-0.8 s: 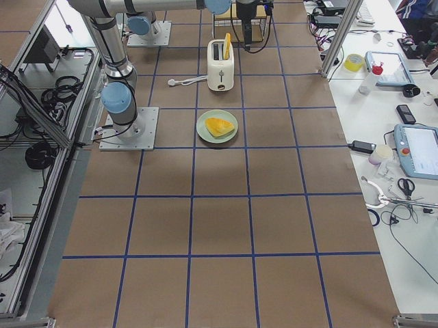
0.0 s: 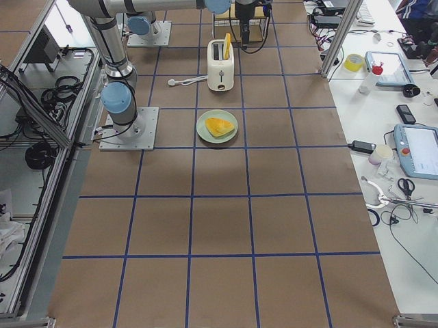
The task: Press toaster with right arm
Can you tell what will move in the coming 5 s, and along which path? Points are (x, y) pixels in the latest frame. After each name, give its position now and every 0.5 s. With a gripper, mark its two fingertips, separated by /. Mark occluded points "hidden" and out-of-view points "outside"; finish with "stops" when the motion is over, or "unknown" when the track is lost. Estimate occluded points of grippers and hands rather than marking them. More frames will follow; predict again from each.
black robot gripper: (244, 49)/(246, 49) (241, 51)/(243, 51) (237, 55)/(238, 55) (227, 64)/(229, 64) (222, 69)/(224, 69) (220, 73)/(222, 73) (220, 77)/(222, 77) (220, 78)/(222, 78) (220, 79)/(222, 79) (222, 76)/(223, 76) (225, 69)/(226, 69)

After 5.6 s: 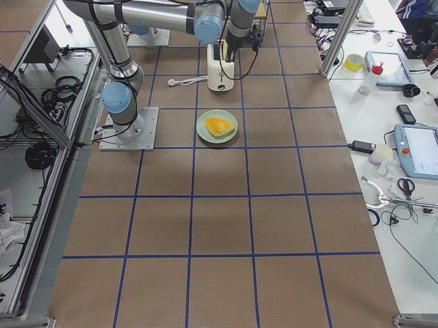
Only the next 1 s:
black robot gripper: (228, 61)/(229, 61) (236, 58)/(238, 58) (244, 55)/(246, 55)

